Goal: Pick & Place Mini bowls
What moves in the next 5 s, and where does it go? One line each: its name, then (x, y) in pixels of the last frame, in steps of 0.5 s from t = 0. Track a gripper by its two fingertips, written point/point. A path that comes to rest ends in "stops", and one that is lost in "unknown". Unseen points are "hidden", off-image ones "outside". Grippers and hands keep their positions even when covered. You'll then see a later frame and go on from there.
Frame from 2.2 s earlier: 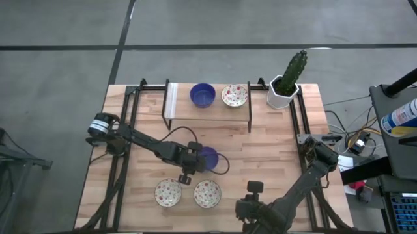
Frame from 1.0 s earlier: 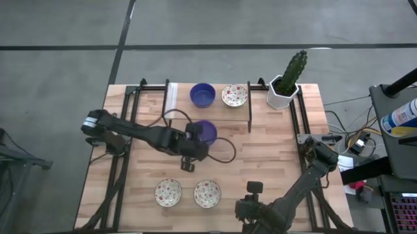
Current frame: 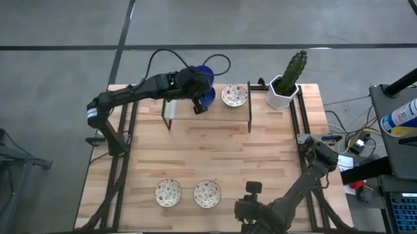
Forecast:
blue bowl: (201, 78) (201, 85) (201, 90) stops
robot's left gripper: (205, 88)/(205, 88) (206, 94)/(206, 94) (204, 98)/(204, 98) (203, 97)/(203, 98) (203, 97)/(204, 99) (205, 111)/(206, 113) (208, 145)/(208, 147) (193, 175)/(192, 178) (177, 179)/(176, 181) (169, 179)/(167, 181) (168, 179)/(166, 181)
robot's right gripper: (239, 202)/(239, 200) (238, 203)/(239, 200) (238, 203)/(238, 200) (237, 204)/(238, 201) (237, 204)/(238, 201) (234, 207)/(235, 205) (222, 209)/(221, 206) (217, 207)/(216, 201) (215, 209)/(214, 204) (214, 206)/(213, 202) (216, 201)/(216, 200)

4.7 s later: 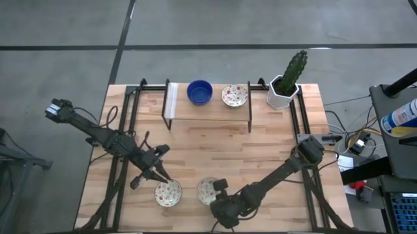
white floral bowl: (210, 191) (214, 185) (220, 174) (226, 136) (231, 99) (234, 95) (235, 92) hidden hidden hidden hidden
robot's right gripper: (214, 204)/(214, 202) (217, 198)/(217, 198) (222, 186)/(222, 186) (222, 156)/(222, 156) (227, 114)/(227, 113) (229, 96)/(229, 96) (230, 97)/(230, 97) (229, 98)/(229, 98) (228, 102)/(228, 101) stops

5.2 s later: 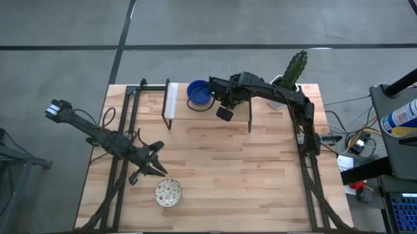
robot's left gripper: (165, 172)/(163, 174) (165, 172)/(163, 174) (165, 172)/(163, 174) (165, 172)/(163, 174) (165, 172)/(163, 174) (165, 172)/(163, 174) (165, 172)/(163, 174) (165, 172)/(163, 174) (169, 179)/(167, 181) (164, 204)/(163, 207) (173, 207)/(172, 211)
robot's right gripper: (227, 102)/(229, 99) (227, 97)/(228, 95) (229, 97)/(229, 97) (228, 99)/(228, 99) (228, 99)/(228, 99) (229, 96)/(229, 96) (216, 113)/(216, 113) (201, 156)/(200, 153) (206, 169)/(205, 165) (210, 169)/(209, 164) (210, 171)/(210, 168)

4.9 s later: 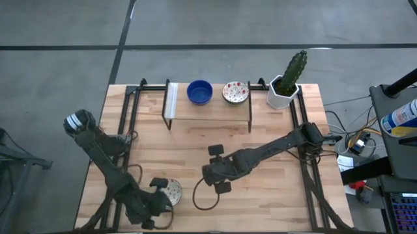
white floral bowl: (168, 192) (168, 192) (168, 190) (171, 188) (177, 189) (180, 191) (184, 188) (191, 178) (197, 168) (207, 147) (220, 118)
robot's left gripper: (172, 210)/(171, 214) (170, 206)/(169, 211) (168, 204)/(168, 209) (171, 204)/(170, 204) (174, 205)/(174, 205) (178, 206)/(178, 206) (182, 206)/(182, 206) (183, 204)/(183, 205) (187, 192)/(186, 198) (181, 190)/(181, 196) (181, 190)/(181, 197)
robot's right gripper: (210, 170)/(210, 167) (211, 174)/(210, 171) (211, 173)/(211, 171) (206, 181)/(206, 179) (197, 198)/(195, 194) (194, 200)/(190, 191) (195, 202)/(192, 195) (195, 200)/(194, 199) (199, 189)/(199, 189) (205, 165)/(205, 165) (215, 133)/(215, 133)

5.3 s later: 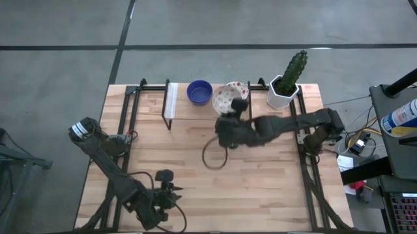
white floral bowl: (227, 101) (233, 88) hidden hidden hidden hidden hidden (235, 90) stops
robot's left gripper: (182, 190)/(182, 197) (183, 197)/(182, 204) (175, 192)/(173, 199) (174, 191)/(172, 198) (174, 191)/(172, 198) (174, 191)/(172, 198) (174, 191)/(172, 198) (175, 189)/(173, 196) (183, 177)/(183, 178) (169, 153)/(169, 153) (162, 145)/(162, 145)
robot's right gripper: (221, 115)/(221, 115) (227, 99)/(227, 99) (231, 95)/(231, 95) (232, 96)/(232, 96) (230, 99)/(230, 99) (230, 100)/(230, 98) (226, 98)/(228, 93) (216, 111)/(216, 111) (229, 142)/(229, 142) (258, 153)/(258, 153) (268, 152)/(268, 152)

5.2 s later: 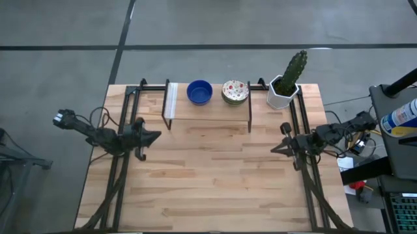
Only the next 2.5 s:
robot's right gripper: (270, 152)/(270, 152) (266, 157)/(266, 157) stops

